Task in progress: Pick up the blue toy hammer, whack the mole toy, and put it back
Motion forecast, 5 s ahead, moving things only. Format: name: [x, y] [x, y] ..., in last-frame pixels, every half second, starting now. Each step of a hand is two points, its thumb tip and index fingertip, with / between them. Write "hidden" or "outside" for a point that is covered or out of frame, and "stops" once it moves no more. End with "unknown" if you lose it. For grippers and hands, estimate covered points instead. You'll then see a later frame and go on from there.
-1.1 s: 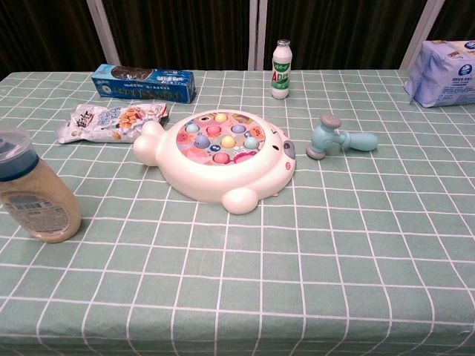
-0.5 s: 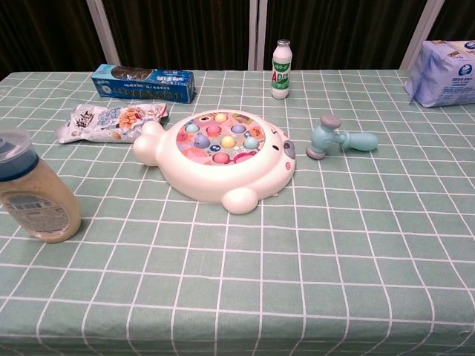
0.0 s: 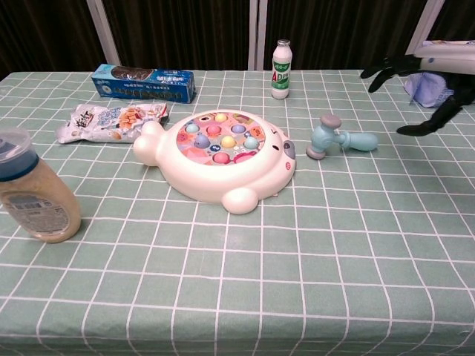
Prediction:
blue toy hammer: [339, 139] [339, 139] [339, 139] [339, 139] [339, 139] [339, 127] [335, 98] [273, 108] [267, 109] [251, 117] [240, 105]
five-fingered robot hand: [399, 131]/[370, 90] [355, 142]/[335, 126] [342, 143]/[336, 131] [339, 145]/[337, 132] [337, 143]/[338, 132] [335, 132]/[336, 121] [332, 105]/[332, 92] [269, 113]/[267, 101] [263, 115]/[262, 102] [247, 122]/[246, 109] [236, 111]/[235, 99]

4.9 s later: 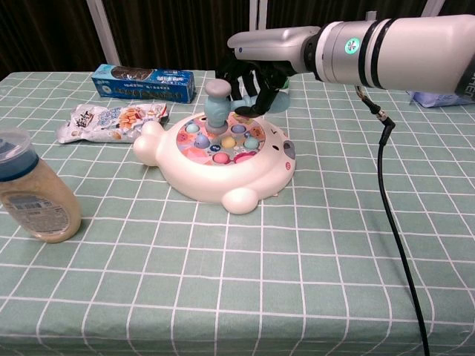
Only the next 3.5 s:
blue toy hammer: [241, 105] [237, 106] [260, 108] [298, 100] [331, 124] [343, 142] stops
five-fingered robot hand: [237, 111]/[236, 99] [232, 112]/[232, 99] [256, 114]/[256, 102] [293, 105]/[293, 93] [326, 129]/[327, 118] [341, 148]/[341, 136] [346, 154]/[338, 134] [395, 122]/[376, 85]

